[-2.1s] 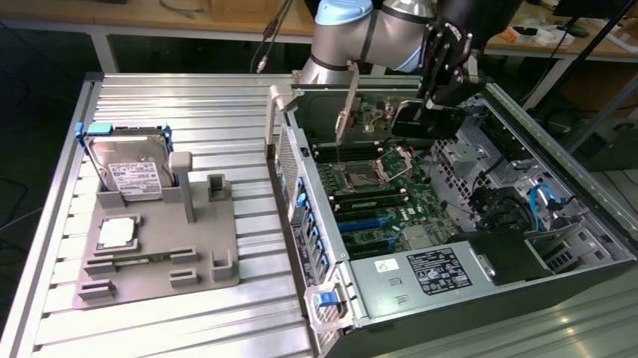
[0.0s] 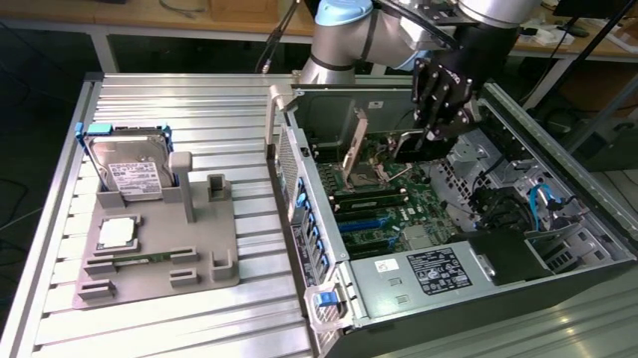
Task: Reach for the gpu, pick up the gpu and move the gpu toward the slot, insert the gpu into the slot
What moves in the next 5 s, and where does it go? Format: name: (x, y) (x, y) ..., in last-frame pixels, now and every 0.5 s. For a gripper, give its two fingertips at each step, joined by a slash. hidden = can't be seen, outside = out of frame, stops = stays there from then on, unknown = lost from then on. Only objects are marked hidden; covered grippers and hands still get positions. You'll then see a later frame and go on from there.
graphics card: (399, 151) (397, 159) (396, 167) (395, 171) (393, 174) (390, 177) (389, 179) (387, 182) (383, 186) (376, 191) (372, 194)
gripper: (417, 139)/(422, 148) (418, 151)/(424, 160) (415, 156)/(421, 165) (413, 160)/(419, 169) (411, 163)/(417, 172) (409, 167)/(414, 176) (408, 168)/(413, 177) (406, 172)/(410, 180) (401, 176)/(406, 185) (392, 182)/(397, 191) (387, 186)/(391, 195)

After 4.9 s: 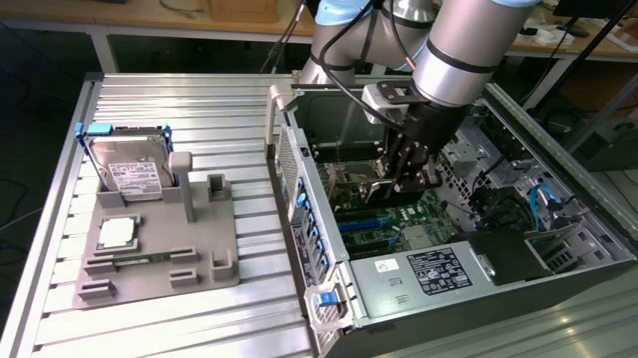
graphics card: (373, 194) (371, 196) (370, 198) (369, 199) (369, 200) (368, 202) (368, 203) (367, 204) stops
gripper: (388, 185)/(392, 194) (385, 189)/(389, 197) (385, 191)/(388, 199) (384, 192)/(388, 200) (383, 193)/(387, 202) (382, 194)/(386, 203) (382, 195)/(386, 204) (380, 197)/(384, 205) (378, 198)/(382, 206) stops

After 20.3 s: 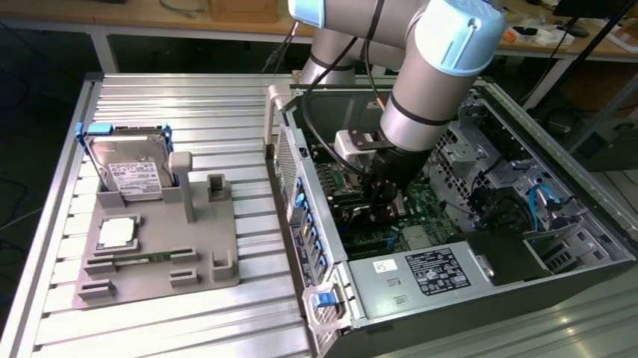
gripper: (364, 211)/(368, 220) (364, 210)/(369, 222) (364, 210)/(369, 222) (364, 209)/(369, 221) (365, 208)/(370, 220) (365, 207)/(370, 219) (366, 206)/(371, 218) (366, 204)/(372, 216) (368, 201)/(373, 213) (370, 198)/(375, 210) (370, 200)/(374, 208)

